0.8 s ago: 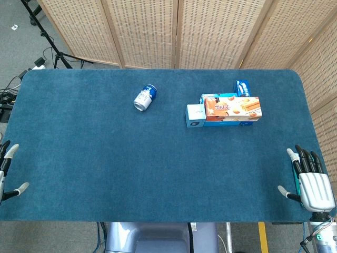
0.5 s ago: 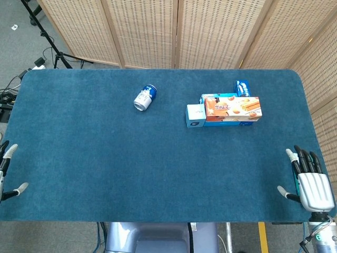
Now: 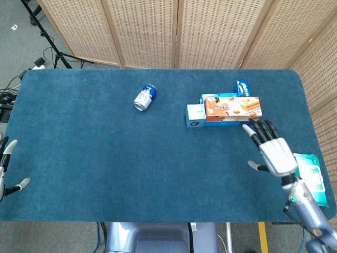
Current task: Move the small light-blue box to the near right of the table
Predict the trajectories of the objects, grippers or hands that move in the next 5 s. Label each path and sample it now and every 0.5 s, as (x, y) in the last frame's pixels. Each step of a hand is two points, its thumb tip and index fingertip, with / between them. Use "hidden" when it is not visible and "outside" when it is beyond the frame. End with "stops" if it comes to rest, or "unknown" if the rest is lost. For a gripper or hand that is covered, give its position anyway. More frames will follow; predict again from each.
small light-blue box: (195, 115) (195, 115) (195, 115) (195, 115) (191, 113) (190, 116) (212, 143) (229, 165) (224, 168) (223, 168) (223, 165)
left robot hand: (29, 179)/(16, 141) (32, 175)/(20, 137) (29, 173)/(15, 135) (27, 171)/(13, 134) (27, 171)/(13, 134) (28, 173)/(14, 135) (29, 176)/(17, 138) (30, 178)/(17, 139) (28, 177)/(15, 139) stops
right robot hand: (249, 162)/(243, 125) (216, 139)/(204, 104) (203, 132)/(193, 100) (199, 128)/(188, 98) (193, 124)/(181, 96) (194, 127)/(180, 99) (219, 153)/(205, 125) (235, 176)/(224, 149) (228, 180)/(217, 149) (229, 186)/(215, 152) (225, 175)/(214, 152)

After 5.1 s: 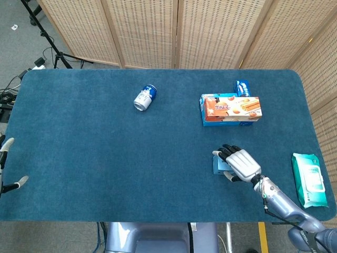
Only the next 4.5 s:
small light-blue box: (223, 164) (217, 167) (220, 176) (221, 173) (221, 170) (221, 170) (217, 171) (215, 179) (218, 183) (223, 177)
right robot hand: (224, 172)/(213, 152) (219, 171)/(211, 153) (221, 179)/(212, 158) (224, 179)/(214, 145) (224, 186)/(215, 150) (222, 184)/(217, 151) (219, 183)/(214, 152) (218, 188)/(212, 161) (220, 186)/(211, 161) (221, 177)/(213, 149)

